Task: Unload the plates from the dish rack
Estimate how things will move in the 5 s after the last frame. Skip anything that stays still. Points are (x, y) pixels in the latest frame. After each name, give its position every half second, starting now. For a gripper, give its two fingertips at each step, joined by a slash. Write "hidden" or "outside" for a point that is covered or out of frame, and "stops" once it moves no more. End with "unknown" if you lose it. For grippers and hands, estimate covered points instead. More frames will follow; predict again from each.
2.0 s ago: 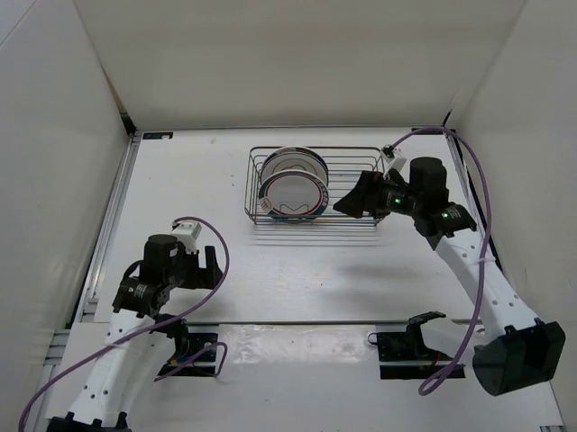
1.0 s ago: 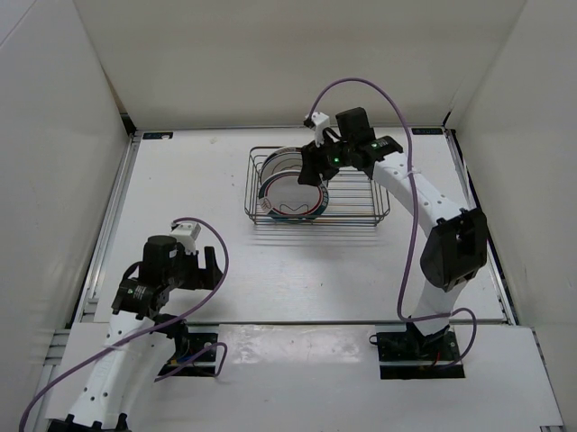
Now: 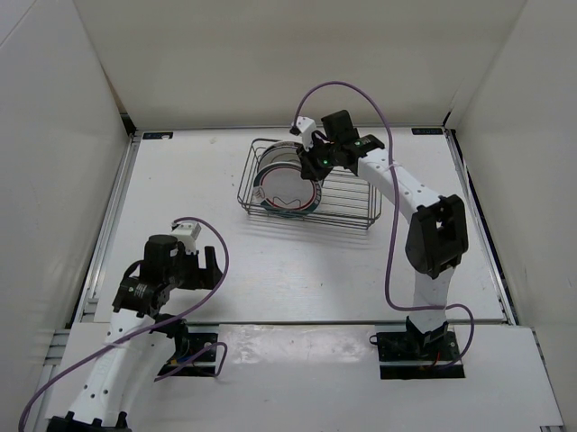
green-rimmed plate: (288, 189) (291, 184) (300, 163) (307, 188) (310, 258) (311, 275) stops
robot's right gripper: (302, 177)/(304, 175) (308, 172)/(309, 171) (322, 151)/(323, 151) (333, 160)/(334, 159) (336, 258)/(337, 258) (337, 275)/(337, 275) (334, 273)/(336, 273) (333, 275)/(340, 279) (348, 263)/(362, 264) (326, 186)/(341, 179) (306, 168)/(316, 160)

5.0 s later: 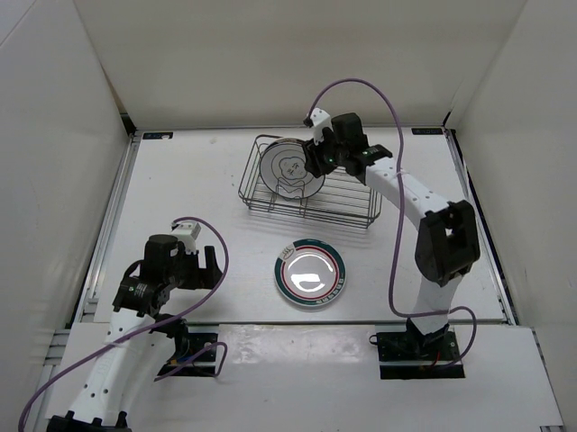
white plate with black emblem: (292, 170) (294, 168) (294, 168) (294, 168) (294, 167) (295, 160) (315, 136) (357, 160) (398, 233) (402, 269) (390, 271)
robot's right gripper: (306, 168)/(316, 160) (308, 167)/(318, 160) (315, 153)/(326, 145) (312, 159)/(322, 152) (315, 161)/(317, 160) (319, 155)/(320, 154) (339, 122)/(340, 122) (385, 158)/(386, 158) (427, 242)/(428, 243) (424, 280)/(425, 280) (413, 287)/(414, 287)

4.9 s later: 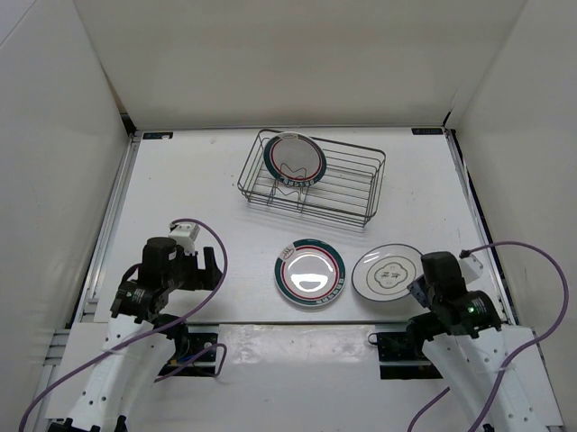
white plate with black emblem: (389, 272) (395, 267) (391, 266) (380, 255) (387, 262) (378, 260) stops
robot's right gripper: (413, 286)/(413, 287) (416, 284)/(417, 285) (414, 288)/(414, 289) (403, 277)/(404, 278) (398, 293)/(401, 296) (406, 309)/(406, 310) (407, 311)/(408, 312) (409, 310)/(409, 311) (410, 307)/(411, 308) stops

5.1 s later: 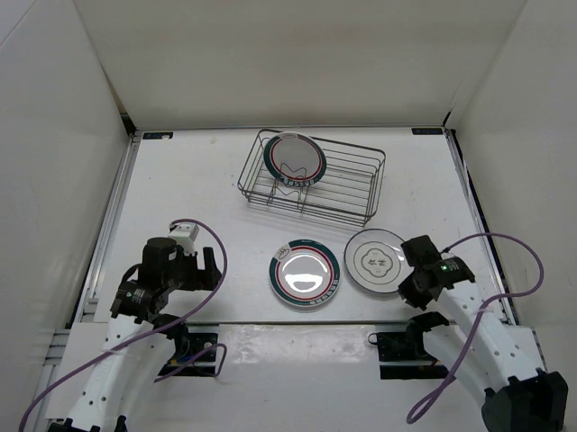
green-rimmed plate: (295, 159) (295, 159) (295, 159) (296, 157) (296, 148) (300, 146) (306, 141) (324, 157) (318, 248) (310, 265) (308, 269)
robot's right gripper: (405, 299)/(407, 300) (375, 222)/(394, 230) (328, 167)/(348, 165) (308, 147)/(323, 142) (313, 144)/(314, 143) (318, 141)/(318, 141) (325, 135)/(326, 134) (349, 160)/(350, 160) (341, 249)/(341, 250) (330, 265)/(330, 265) (322, 266)/(331, 272)

